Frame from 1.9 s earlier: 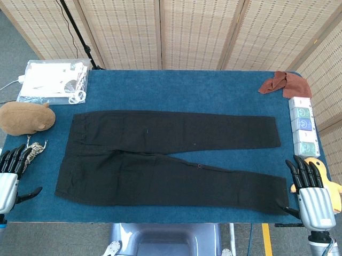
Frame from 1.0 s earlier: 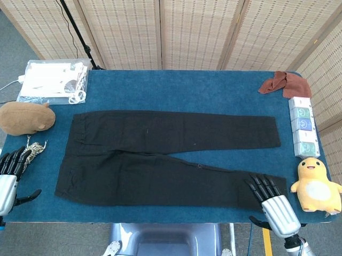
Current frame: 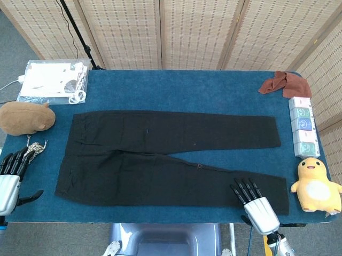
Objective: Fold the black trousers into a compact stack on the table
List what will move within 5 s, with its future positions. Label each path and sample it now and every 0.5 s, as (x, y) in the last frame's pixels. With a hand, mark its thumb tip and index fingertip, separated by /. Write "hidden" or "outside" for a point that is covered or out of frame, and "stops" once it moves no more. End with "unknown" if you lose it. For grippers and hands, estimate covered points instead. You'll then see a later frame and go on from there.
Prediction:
left robot hand: (43, 191)/(34, 151) (44, 190)/(35, 150) (44, 190)/(35, 150) (44, 191)/(36, 151) (44, 191)/(35, 151) (46, 192)/(40, 152) (48, 194)/(52, 159) (59, 206)/(75, 178) (62, 203)/(77, 175) (65, 200)/(79, 174) (67, 199)/(80, 175)
right robot hand: (241, 216)/(230, 185) (242, 212)/(230, 182) (240, 209)/(231, 183) (240, 206)/(233, 185) (240, 203)/(233, 188) (240, 202)/(234, 190) (240, 202)/(236, 190) stops

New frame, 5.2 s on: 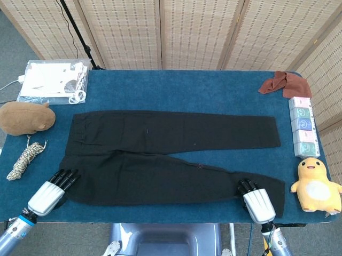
black trousers: (159, 160) (159, 160) (159, 159) (159, 159) (159, 158) (158, 154) (159, 145) (160, 141) (161, 138) (160, 135) (159, 133)
left robot hand: (67, 198)/(80, 176) (63, 197)/(75, 174) (65, 194)/(77, 174) (68, 190)/(74, 179) (67, 186)/(71, 178) (64, 176)/(67, 168) (69, 155)/(71, 146) (75, 136)/(76, 126) (77, 128)/(78, 118) (75, 123)/(75, 113) (73, 119)/(73, 109)
right robot hand: (242, 199)/(238, 188) (242, 199)/(238, 188) (242, 199)/(238, 188) (242, 199)/(238, 188) (242, 196)/(238, 186) (244, 182)/(241, 173) (241, 160)/(238, 151) (236, 145)/(233, 137) (234, 133)/(231, 125) (236, 124)/(234, 116) (234, 118)/(231, 111)

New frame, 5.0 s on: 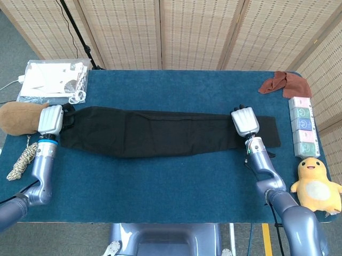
left robot hand: (73, 119)/(73, 109) (72, 118)/(71, 107) (73, 118)/(72, 107) (72, 116)/(71, 105) (75, 116)/(75, 102) (81, 125)/(81, 102) (84, 140)/(86, 106) (78, 159)/(81, 124) (75, 164)/(77, 130) (77, 160)/(80, 128) (76, 156)/(78, 126)
right robot hand: (234, 118)/(231, 111) (234, 117)/(235, 104) (233, 120)/(236, 96) (242, 130)/(245, 98) (258, 152)/(258, 119) (269, 170)/(269, 135) (273, 178)/(277, 142) (275, 181)/(281, 144) stops

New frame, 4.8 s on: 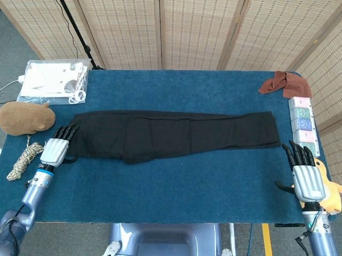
black trousers: (162, 134) (162, 134) (162, 133) (162, 133) (162, 133) (161, 131) (149, 129) (120, 126) (96, 125) (86, 123) (96, 125)
left robot hand: (77, 157)/(79, 126) (75, 154)/(76, 124) (72, 148)/(71, 118) (72, 142)/(72, 124) (71, 137)/(72, 127) (67, 127)/(68, 118) (47, 119)/(49, 111) outside outside outside (32, 89)/(34, 78)
right robot hand: (275, 182)/(282, 144) (274, 182)/(281, 145) (272, 183)/(279, 145) (272, 183)/(279, 146) (271, 184)/(278, 146) (270, 185)/(277, 147) (267, 185)/(273, 148) (264, 186)/(269, 149) (263, 188)/(267, 150) stops

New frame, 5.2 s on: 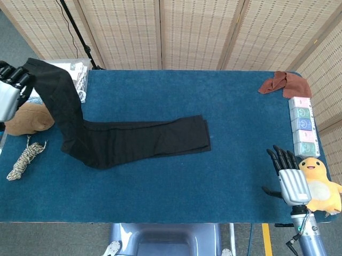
black trousers: (104, 126) (133, 128) (149, 135) (153, 140) stops
left robot hand: (32, 89)/(34, 78) (124, 105)/(127, 95) (170, 110)/(178, 97) (173, 116)/(185, 94) (143, 127)/(158, 105) (114, 145)/(130, 129) (92, 153)/(109, 135) (97, 158)/(113, 143) (105, 157)/(117, 144) (109, 153)/(118, 143) (112, 150)/(119, 142)
right robot hand: (262, 187)/(267, 149) (265, 185)/(271, 147) (270, 184)/(279, 145) (269, 186)/(276, 147) (266, 187)/(272, 149) (264, 188)/(270, 149) stops

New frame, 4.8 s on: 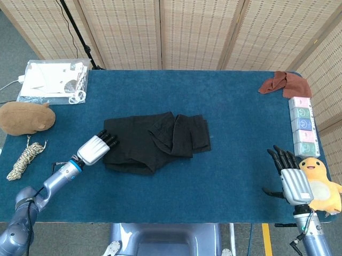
black trousers: (153, 141) (153, 142) (156, 133) (163, 117) (157, 116) (143, 128) (130, 139) (120, 149) (119, 153) (128, 152) (137, 151)
left robot hand: (111, 151)/(119, 142) (114, 149)/(119, 142) (120, 132)/(126, 124) (141, 109)/(147, 98) (149, 98)/(155, 87) (131, 105)/(137, 94) (102, 120)/(108, 110) (82, 137)/(87, 128) (79, 146)/(85, 137) (109, 145)/(114, 137) (147, 148)/(153, 140)
right robot hand: (262, 188)/(267, 149) (262, 189)/(268, 150) (262, 189)/(267, 150) (262, 189)/(267, 150) (262, 190)/(267, 151) (261, 190)/(266, 151) (259, 191)/(264, 153) (258, 192)/(262, 154) (258, 192)/(261, 154) (259, 192)/(263, 153) (261, 191)/(266, 152)

